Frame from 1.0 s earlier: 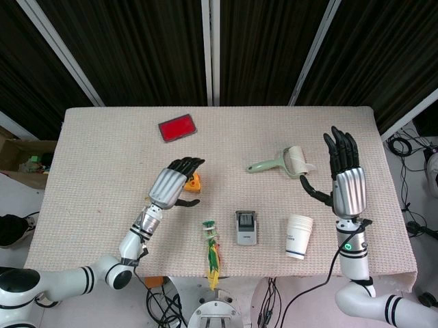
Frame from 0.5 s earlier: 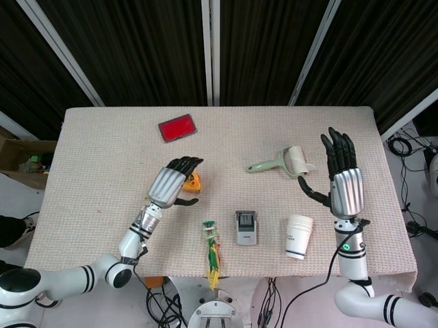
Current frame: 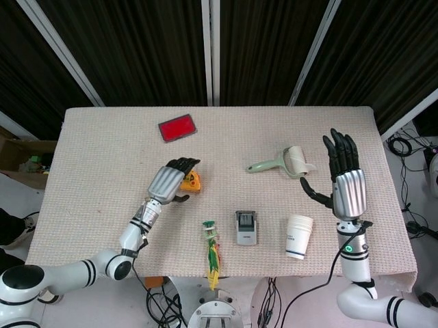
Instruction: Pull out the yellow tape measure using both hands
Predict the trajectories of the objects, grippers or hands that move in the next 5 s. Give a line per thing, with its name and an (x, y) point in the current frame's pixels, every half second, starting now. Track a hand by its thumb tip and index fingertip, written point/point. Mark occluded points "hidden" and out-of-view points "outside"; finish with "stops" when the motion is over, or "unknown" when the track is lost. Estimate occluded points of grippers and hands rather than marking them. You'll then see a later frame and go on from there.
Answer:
yellow tape measure: (189, 182) (189, 182) (189, 182) (189, 182) (189, 182) (191, 180) (202, 170) (215, 167) (220, 169) (222, 171) (222, 172)
left robot hand: (189, 196)/(200, 161) (186, 190)/(200, 161) (182, 191)/(196, 166) (184, 190)/(197, 168) (185, 190)/(197, 170) (188, 189)/(198, 168) (202, 181)/(205, 157) (216, 179)/(215, 153) (221, 181)/(219, 155) (224, 183)/(222, 157) (225, 184)/(223, 158)
right robot hand: (302, 178)/(324, 137) (303, 182)/(326, 141) (303, 182)/(324, 142) (304, 181)/(324, 142) (305, 180)/(325, 141) (305, 180)/(324, 141) (282, 188)/(289, 154) (250, 191)/(249, 174) (238, 181)/(240, 169) (232, 176)/(236, 169) (231, 174)/(234, 169)

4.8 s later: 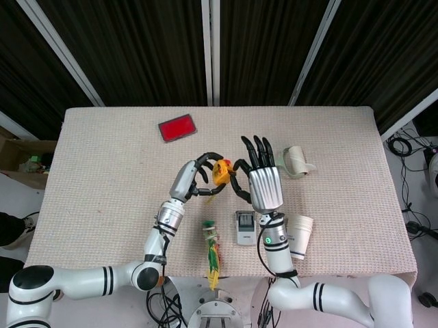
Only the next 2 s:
yellow tape measure: (222, 172) (221, 173) (217, 175) (184, 181) (158, 186)
left robot hand: (225, 184)/(223, 158) (224, 184)/(222, 159) (218, 187)/(217, 161) (184, 193)/(184, 168) (157, 198)/(157, 174)
right robot hand: (231, 175)/(234, 169) (231, 173)/(233, 169) (237, 167)/(240, 164) (284, 155)/(287, 152) (322, 146)/(324, 142)

